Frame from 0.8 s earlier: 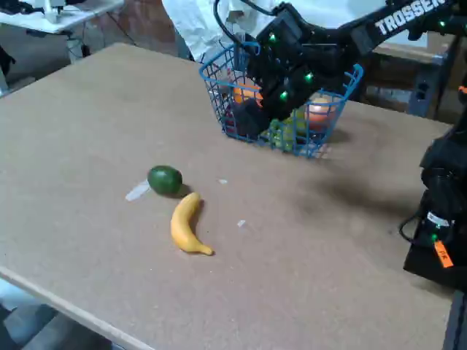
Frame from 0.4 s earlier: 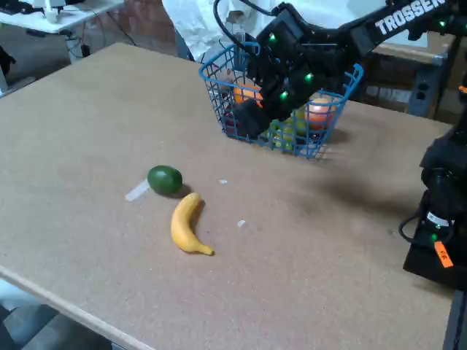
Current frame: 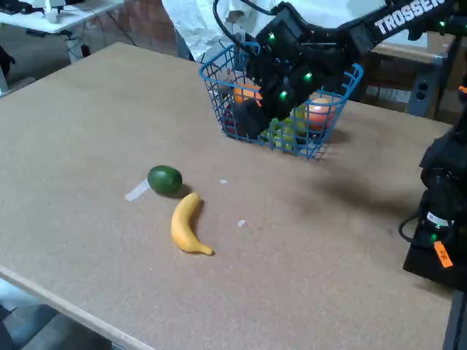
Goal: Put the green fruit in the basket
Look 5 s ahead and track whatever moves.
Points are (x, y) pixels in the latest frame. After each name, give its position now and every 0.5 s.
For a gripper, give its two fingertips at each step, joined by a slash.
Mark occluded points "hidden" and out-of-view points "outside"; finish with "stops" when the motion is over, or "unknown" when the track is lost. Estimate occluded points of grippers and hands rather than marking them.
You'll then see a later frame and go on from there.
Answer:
dark green avocado: (165, 180) (165, 180) (165, 180) (165, 180) (165, 180) (166, 179) (167, 178) (167, 178) (166, 177) (157, 158) (161, 93)
gripper: (241, 127)/(248, 122) (222, 115)/(239, 103) (198, 150)/(219, 134) (158, 160)/(181, 144) (159, 175)/(183, 157) (155, 176)/(179, 159) (155, 190)/(179, 173) (149, 191)/(171, 175) (156, 188)/(167, 180) (147, 177)/(160, 169) (128, 102)/(143, 96)

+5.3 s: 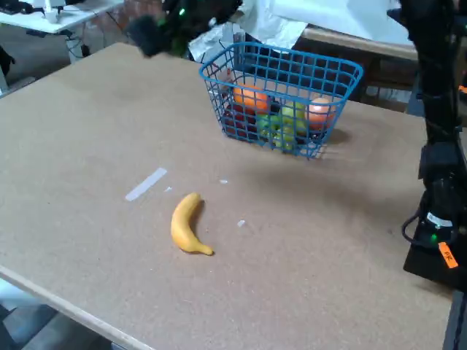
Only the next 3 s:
dark green avocado: (172, 42) (247, 22) (283, 29) (291, 53) (285, 87) (280, 115) (278, 120)
gripper: (159, 46)/(175, 38) (237, 28)/(254, 23) (273, 35)/(290, 34) (287, 53)/(303, 52) (283, 67)/(298, 66) (273, 67)/(304, 65) (270, 31)/(303, 32)

